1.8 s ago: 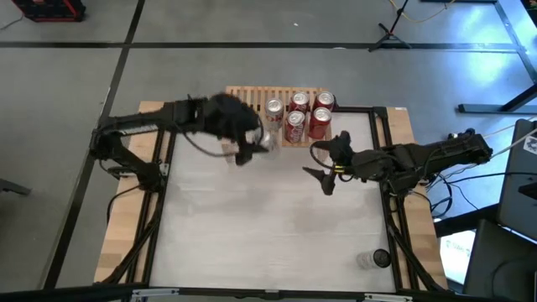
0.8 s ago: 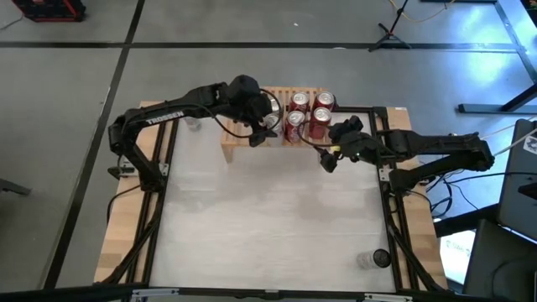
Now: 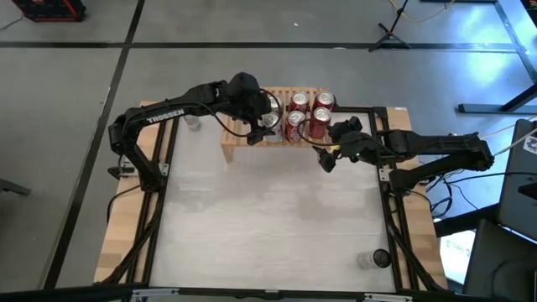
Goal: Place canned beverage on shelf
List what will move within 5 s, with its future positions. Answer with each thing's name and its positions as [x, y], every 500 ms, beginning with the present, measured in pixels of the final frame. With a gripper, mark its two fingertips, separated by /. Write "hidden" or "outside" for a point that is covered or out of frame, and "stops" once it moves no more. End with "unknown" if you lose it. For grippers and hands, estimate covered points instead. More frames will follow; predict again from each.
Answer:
tall white can with black top: [190, 116] [190, 116] [190, 116] [190, 116] [190, 116] [190, 116] [190, 116] [191, 116] [192, 109] [201, 101] [224, 102]
robot's left gripper: [273, 115]/[274, 131] [273, 116]/[274, 132] [271, 106]/[273, 126] [224, 93]/[234, 109] [184, 88]/[202, 97] [178, 100]/[196, 104] [179, 102]/[197, 105] [182, 106]/[198, 110] [185, 105]/[195, 108] [187, 82]/[197, 86] [218, 85]/[227, 91]

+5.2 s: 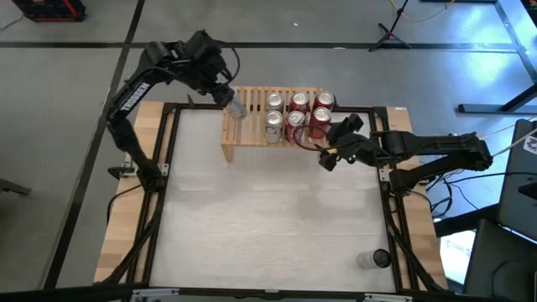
tall white can with black top: [233, 103] [240, 107] [248, 111] [250, 112] [248, 116] [249, 116] [250, 116] [250, 116] [251, 114] [253, 112] [254, 110]
robot's left gripper: [221, 89]/[230, 96] [233, 96]/[241, 103] [237, 97]/[246, 104] [240, 98]/[249, 106] [241, 95]/[251, 105] [242, 95]/[253, 105] [247, 99]/[257, 110] [245, 104]/[253, 115] [243, 97]/[253, 103] [246, 99]/[257, 103] [246, 100]/[259, 105]

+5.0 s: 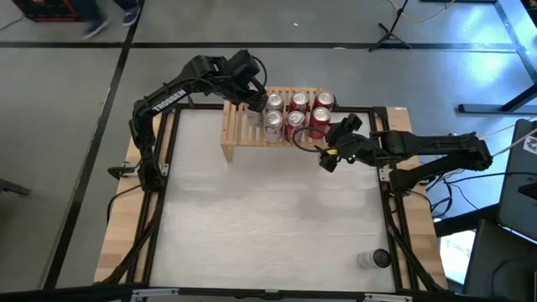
robot's left gripper: [246, 100]/[259, 105] [245, 98]/[259, 105] [246, 98]/[259, 104] [245, 92]/[258, 98] [242, 79]/[255, 86] [250, 93]/[261, 107] [263, 135]/[272, 153] [269, 176]/[274, 195] [272, 187]/[277, 207] stops
robot's right gripper: [315, 145]/[328, 126] [316, 145]/[329, 125] [315, 145]/[328, 125] [316, 144]/[329, 124] [316, 143]/[329, 124] [319, 146]/[330, 124] [340, 193]/[339, 169] [366, 234]/[368, 211] [381, 255]/[397, 237] [375, 261]/[391, 244] [373, 268]/[388, 250]

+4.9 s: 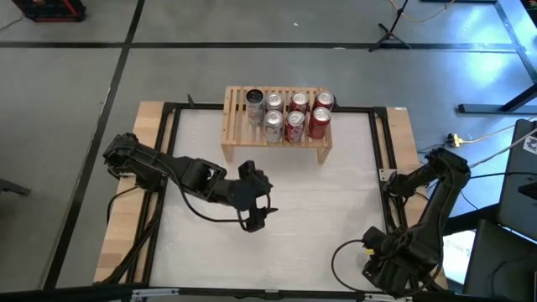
tall white can with black top: [373, 259] [373, 259] hidden hidden [305, 209] [305, 211] [305, 211] [305, 211] [305, 211] [305, 211] hidden
robot's left gripper: [273, 187]/[277, 207] [273, 186]/[277, 206] [270, 198]/[272, 219] [263, 220]/[265, 240] [262, 223]/[264, 242] [262, 223]/[264, 242] [266, 219]/[270, 238] [291, 208]/[299, 223] [307, 198]/[312, 215] stops
robot's right gripper: [373, 267]/[389, 249] [375, 268]/[383, 255] [352, 247]/[352, 232] [325, 213]/[323, 199] [316, 215]/[313, 202] [315, 221]/[310, 197] [332, 219]/[330, 195] [352, 228]/[350, 205] [359, 231]/[356, 208] stops

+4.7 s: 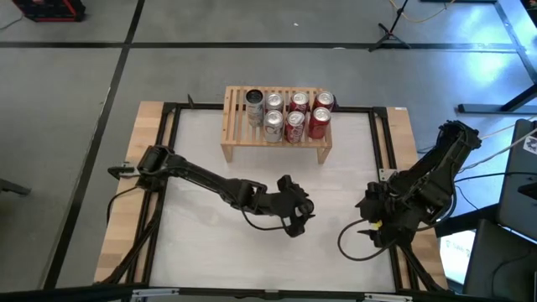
tall white can with black top: [305, 211] hidden hidden hidden hidden hidden [245, 131] [247, 124] [242, 127] [252, 129] [254, 126]
robot's left gripper: [309, 196]/[314, 214] [307, 199]/[310, 216] [306, 199]/[309, 216] [304, 198]/[309, 211] [293, 183]/[301, 194] [254, 152]/[266, 159] [236, 108]/[249, 113] [242, 106]/[254, 111] [231, 108]/[243, 113] [245, 113]/[256, 118] [246, 110]/[258, 114]
robot's right gripper: [358, 232]/[357, 208] [356, 233]/[355, 209] [355, 233]/[354, 210] [355, 233]/[354, 209] [356, 228]/[355, 204] [358, 212]/[358, 189] [357, 205]/[359, 183] [356, 204]/[359, 181] stops

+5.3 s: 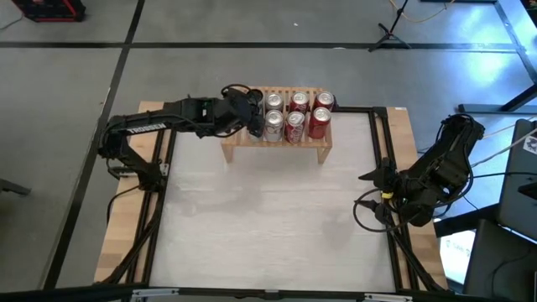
robot's left gripper: [247, 109]/[258, 114] [246, 109]/[261, 116] [249, 107]/[263, 118] [263, 131]/[265, 147] [266, 156]/[265, 163] [248, 162]/[247, 167] [245, 162]/[244, 167] [244, 164]/[244, 169] [225, 167]/[224, 172] [213, 169]/[212, 173] [213, 171]/[212, 176]
robot's right gripper: [355, 201]/[359, 180] [355, 201]/[359, 180] [356, 206]/[359, 184] [360, 200]/[361, 184] [363, 182]/[363, 181] [344, 185]/[344, 185] [335, 182]/[335, 182] [334, 166]/[334, 166] [337, 178]/[337, 178] [340, 181]/[340, 181] [340, 181]/[340, 181]

